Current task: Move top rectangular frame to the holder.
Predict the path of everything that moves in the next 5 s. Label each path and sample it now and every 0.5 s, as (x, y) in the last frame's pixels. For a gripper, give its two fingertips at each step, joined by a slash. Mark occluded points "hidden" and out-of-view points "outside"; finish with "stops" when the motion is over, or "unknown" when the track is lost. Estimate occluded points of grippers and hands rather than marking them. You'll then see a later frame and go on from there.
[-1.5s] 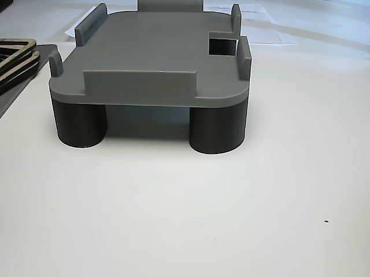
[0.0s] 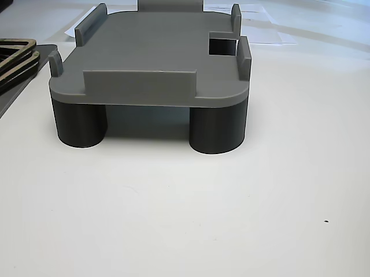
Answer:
tan rectangular frame: (7, 55) (7, 55) (7, 55) (7, 55) (7, 55) (7, 55) (7, 55) (7, 44) (53, 32) (110, 21) (168, 9)

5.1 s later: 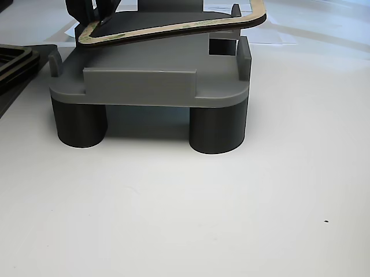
tan rectangular frame: (179, 7) (171, 16) (163, 25) (160, 32) (157, 36) (157, 39) (157, 41) stops
black gripper: (88, 28)/(101, 25) (80, 39)/(93, 36) (71, 50)/(84, 47) (69, 55)/(82, 53) (67, 58)/(82, 56) outside outside outside outside outside outside

